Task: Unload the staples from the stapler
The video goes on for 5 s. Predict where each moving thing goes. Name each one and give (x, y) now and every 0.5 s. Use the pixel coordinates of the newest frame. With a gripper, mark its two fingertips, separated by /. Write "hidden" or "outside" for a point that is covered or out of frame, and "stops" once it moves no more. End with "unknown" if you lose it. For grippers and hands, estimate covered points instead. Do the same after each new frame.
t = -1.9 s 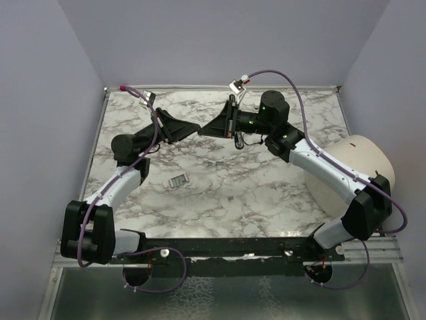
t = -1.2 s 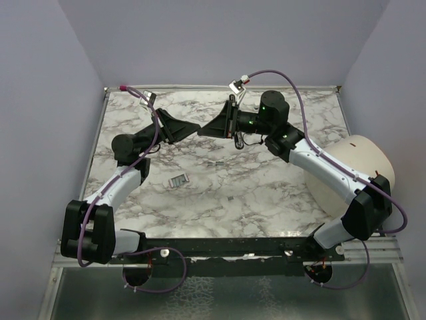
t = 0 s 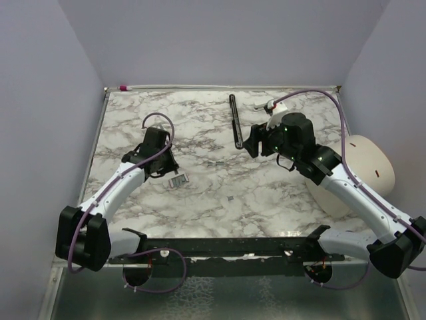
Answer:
small strip of staples: (176, 173) (175, 179) (178, 181) stops
robot's left gripper: (174, 167)/(177, 166) (172, 174)/(175, 173) (175, 177)/(177, 176) stops
robot's right gripper: (244, 143)/(259, 137) (245, 142)/(260, 136) (248, 141)/(271, 131) stops

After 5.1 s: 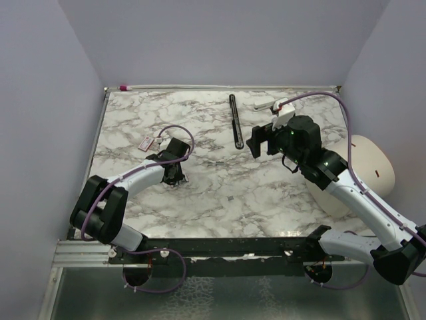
robot's left gripper: (172, 178)/(177, 177) (172, 177)/(178, 175) (164, 162)/(177, 158) (154, 187)/(159, 183) (161, 187)/(164, 185) stops
robot's right gripper: (248, 140)/(272, 130) (248, 140)/(271, 131) (229, 154)/(247, 142) (182, 181)/(189, 177) (174, 178)/(178, 176) (177, 181)/(180, 180) (177, 181)/(179, 180) (176, 182)/(178, 181) (173, 183)/(175, 182) (169, 183)/(172, 182) (167, 182)/(170, 180)

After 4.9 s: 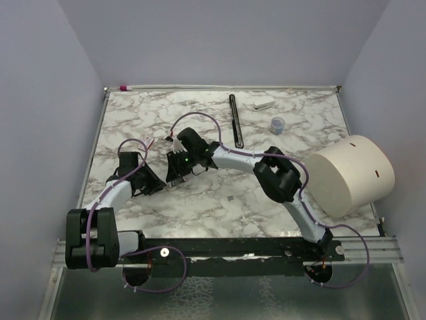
robot's left gripper: (163, 187)/(166, 184) (163, 186)/(166, 184) (163, 186)/(166, 184) (163, 186)/(165, 184) (161, 186)/(164, 183) (158, 187)/(162, 182) (157, 186)/(161, 182) (156, 186)/(160, 183) (157, 182)/(162, 178) (159, 180)/(165, 175) (164, 177)/(171, 170)
robot's right gripper: (167, 181)/(170, 180) (169, 183)/(173, 181) (169, 183)/(172, 181) (166, 184)/(171, 182) (165, 183)/(169, 181) (164, 182)/(169, 180) (162, 182)/(167, 180) (162, 183)/(166, 181) (163, 175)/(168, 172) (168, 174)/(175, 171) (181, 165)/(188, 162)

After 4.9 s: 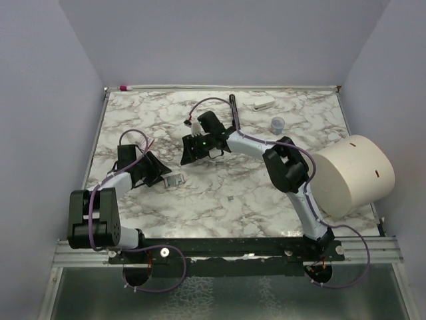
robot's left gripper: (163, 177)/(170, 170) (166, 171)/(177, 162) (165, 190)/(176, 175) (172, 185)/(180, 169) (171, 184)/(180, 167) (167, 181)/(177, 165) (168, 181)/(178, 164) (167, 182)/(177, 166) (166, 182)/(177, 166) (164, 183)/(175, 166) (163, 180)/(175, 164)
robot's right gripper: (181, 164)/(188, 161) (182, 170)/(186, 168) (180, 174)/(184, 172) (178, 177)/(181, 176) (177, 178)/(180, 176) (178, 176)/(181, 175) (174, 178)/(176, 177) (179, 177)/(182, 177) (174, 180)/(177, 179) (174, 179)/(178, 179) (173, 173)/(176, 173)

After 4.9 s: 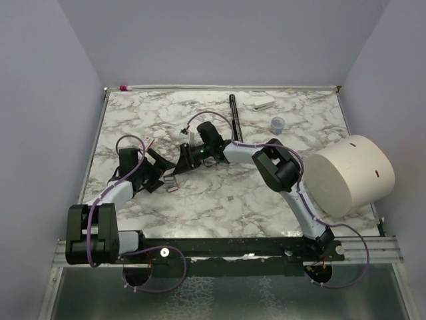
small strip of staples: (171, 182) (172, 183) (172, 185) (172, 185) (172, 185) (172, 186) (172, 186) hidden hidden (179, 178) hidden
small open tray of staples: (171, 183) (172, 184) (173, 185) (173, 186) (173, 186) (172, 187) (172, 187) (177, 187) (180, 182) (181, 178) (180, 178)
robot's left gripper: (163, 181)/(175, 165) (164, 180)/(175, 164) (162, 181)/(173, 165) (164, 182)/(174, 165) (165, 182)/(175, 165) (166, 181)/(176, 165) (164, 185)/(175, 169) (177, 190)/(186, 174) (189, 182)/(199, 168) (160, 167)/(175, 154) (158, 179)/(171, 165)
robot's right gripper: (174, 174)/(177, 173) (169, 174)/(173, 173) (176, 173)/(179, 173) (178, 179)/(179, 179) (177, 180)/(177, 180) (174, 180)/(175, 180) (178, 176)/(181, 175) (191, 182)/(195, 181) (210, 174)/(215, 173) (200, 174)/(207, 173) (176, 174)/(183, 172)

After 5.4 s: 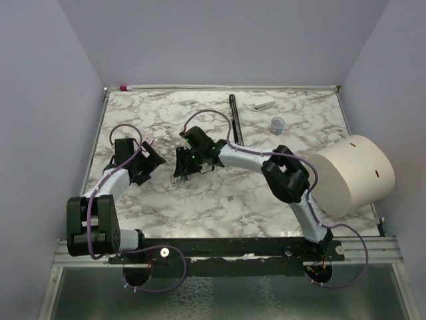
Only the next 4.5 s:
robot's left gripper: (151, 175)/(165, 161) (149, 176)/(163, 161) (149, 176)/(163, 161) (154, 174)/(167, 160) (166, 175)/(175, 160) stops

